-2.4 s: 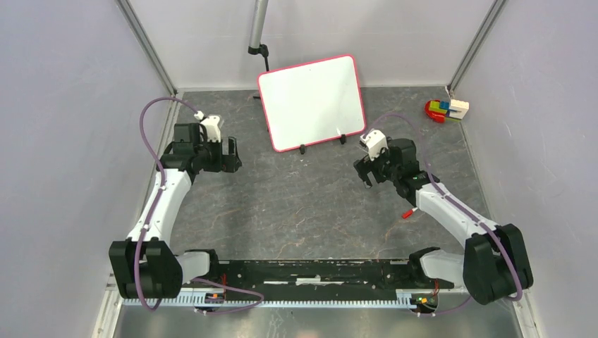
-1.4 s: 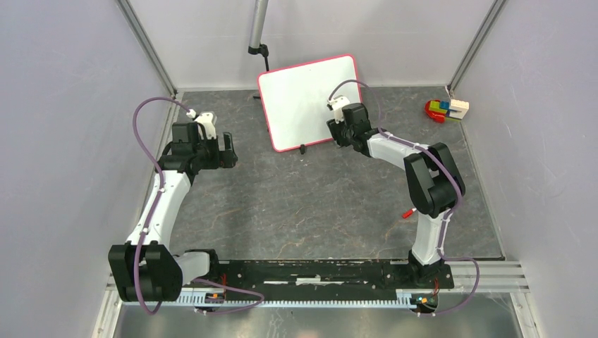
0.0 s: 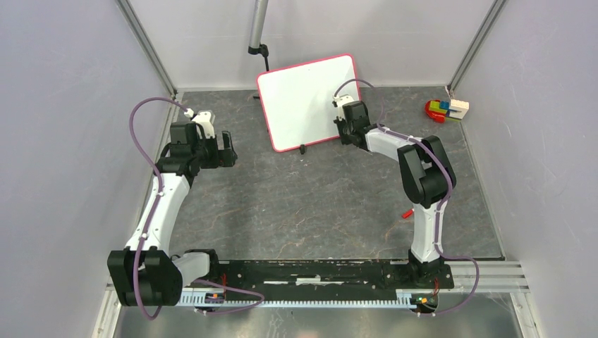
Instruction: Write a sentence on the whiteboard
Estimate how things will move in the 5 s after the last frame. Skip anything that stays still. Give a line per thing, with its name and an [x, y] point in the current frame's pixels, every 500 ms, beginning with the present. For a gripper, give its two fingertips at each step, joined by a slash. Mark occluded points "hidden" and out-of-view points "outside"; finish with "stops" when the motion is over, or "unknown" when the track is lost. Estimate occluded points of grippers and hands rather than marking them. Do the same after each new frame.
red-framed whiteboard: [312, 103] [315, 122] [313, 151] [313, 173] [314, 176] stops
white marker pen: [421, 204] [421, 204] hidden [421, 204] [421, 204] [421, 204] hidden [421, 204] [421, 204] [421, 204] [412, 194]
red marker cap: [407, 214] [407, 214] hidden hidden hidden hidden hidden [407, 214] [407, 214] [407, 213] [398, 200]
robot's left gripper: [211, 157]/[235, 156] [212, 158]/[236, 157] [212, 158]/[236, 155] [205, 148]/[230, 143] [205, 149]/[230, 143] [205, 149]/[230, 143] [207, 148]/[232, 143] [226, 154]/[247, 157] [232, 159]/[251, 165] [228, 156]/[248, 161] [229, 145]/[249, 151]
robot's right gripper: [344, 136]/[344, 136] [351, 155]/[351, 155] [354, 181]/[354, 181] [355, 201]/[355, 201] [356, 208]/[356, 208] [350, 226]/[361, 219] [368, 186]/[383, 176] [414, 191]/[418, 167] [414, 211]/[408, 189] [417, 213]/[414, 202] [411, 203]/[411, 203]

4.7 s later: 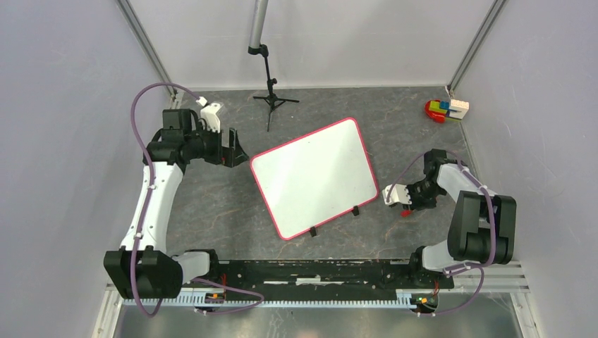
white marker pen: [420, 204] [396, 188] [347, 178] [325, 207] [326, 221] [328, 223] [320, 194] [311, 157] [316, 168] [319, 167] [322, 169]
red marker cap: [406, 213] [382, 189] [333, 166] [313, 188] hidden hidden hidden [290, 164] [296, 173] [299, 172] [302, 173]
robot's left gripper: [227, 152]/[248, 157] [229, 140]/[249, 149] [244, 132]/[256, 157] [300, 166]/[288, 194] [314, 189]/[300, 204] [307, 199]/[305, 201] [293, 186]/[292, 189] [287, 166]/[288, 168] [294, 177]/[295, 180] [299, 177]/[300, 179] [302, 178]/[303, 181]
robot's right gripper: [417, 209]/[415, 205] [396, 179]/[396, 179] [340, 172]/[340, 172] [320, 202]/[320, 202] [317, 214]/[317, 214] [317, 217]/[317, 217] [326, 176]/[333, 159] [331, 164]/[334, 147] [325, 171]/[323, 153] [320, 174]/[318, 163] [318, 170]/[318, 165]

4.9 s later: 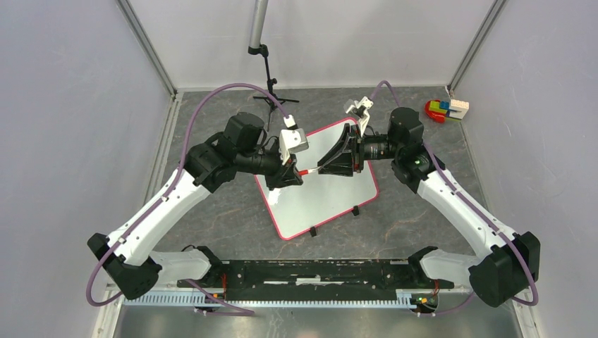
white marker pen: [321, 168] [323, 172] [326, 160] [340, 143] [349, 148] [346, 160] [342, 171] [339, 173] [336, 167] [315, 163] [292, 166]
red marker cap: [302, 173] [304, 175] [296, 171] [254, 147] [221, 144] hidden hidden [226, 191] stops
robot's left gripper: [302, 178]/[303, 180] [303, 180]/[304, 183] [303, 177]/[303, 179] [265, 164]/[267, 166] [215, 164]/[218, 164] [217, 190]/[219, 191] [219, 196]/[221, 196] [218, 197]/[222, 197] [210, 185]/[229, 188] [229, 149]/[245, 156] [252, 156]/[256, 157]
robot's right gripper: [318, 170]/[318, 164] [317, 172]/[317, 169] [320, 166]/[320, 165] [349, 131]/[349, 130] [354, 147]/[355, 146] [353, 161]/[353, 159] [343, 169]/[343, 167] [340, 171]/[340, 170] [336, 167]/[337, 165] [316, 160]/[317, 158] [289, 166]/[289, 165]

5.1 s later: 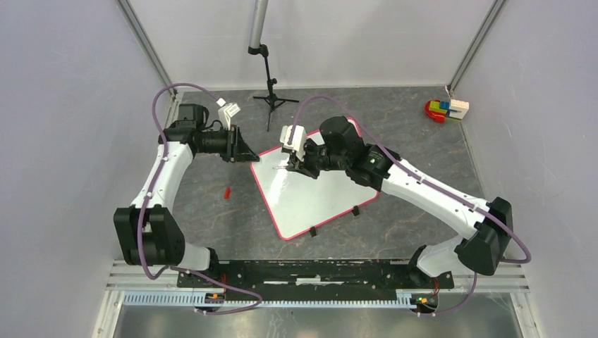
white marker pen: [289, 167] [286, 166] [283, 165] [281, 164] [277, 162] [277, 162] [281, 159] [282, 160] [282, 161] [282, 164] [283, 168]
robot's right gripper: [287, 165]/[288, 164] [284, 165]/[285, 163] [282, 166]/[283, 164] [280, 164]/[280, 162] [276, 162]/[276, 160] [274, 162]/[275, 160] [279, 159]/[280, 158] [283, 155]/[284, 153] [282, 159]/[282, 157] [283, 162]/[283, 161] [287, 178]/[287, 176]

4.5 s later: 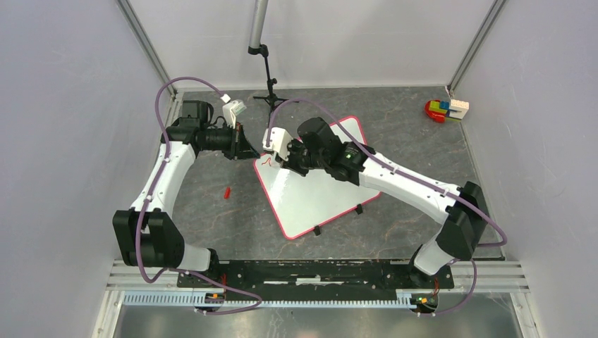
white marker pen: [282, 164] [283, 168] [285, 173] [290, 169] [293, 167] [290, 170] [291, 175] [293, 171] [293, 169] stops
robot's right gripper: [283, 162]/[283, 161] [287, 178]/[287, 176] [280, 175]/[281, 173] [294, 164]/[294, 162] [293, 166]/[293, 164] [289, 170]/[289, 168] [292, 175]/[293, 174] [296, 169]/[296, 168] stops

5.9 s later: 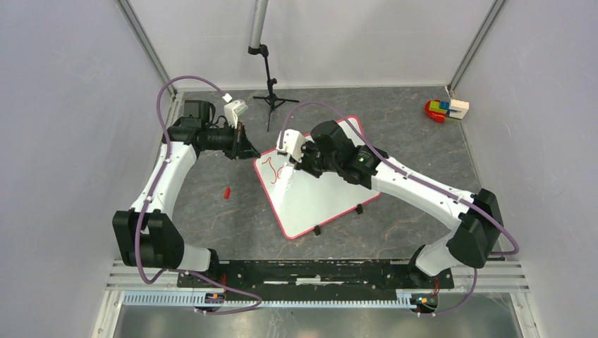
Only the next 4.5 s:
white marker pen: [298, 164] [301, 168] [300, 164] [302, 166] [303, 175] [302, 176] [317, 165] [323, 160] [319, 156] [316, 151]
robot's right gripper: [298, 163]/[299, 161] [301, 168]/[301, 166] [300, 160]/[301, 159] [301, 160]/[301, 159] [305, 178]/[305, 176] [297, 175]/[298, 173] [315, 156]/[316, 155] [320, 158]/[320, 157] [316, 154]/[317, 153] [312, 148]/[313, 147]

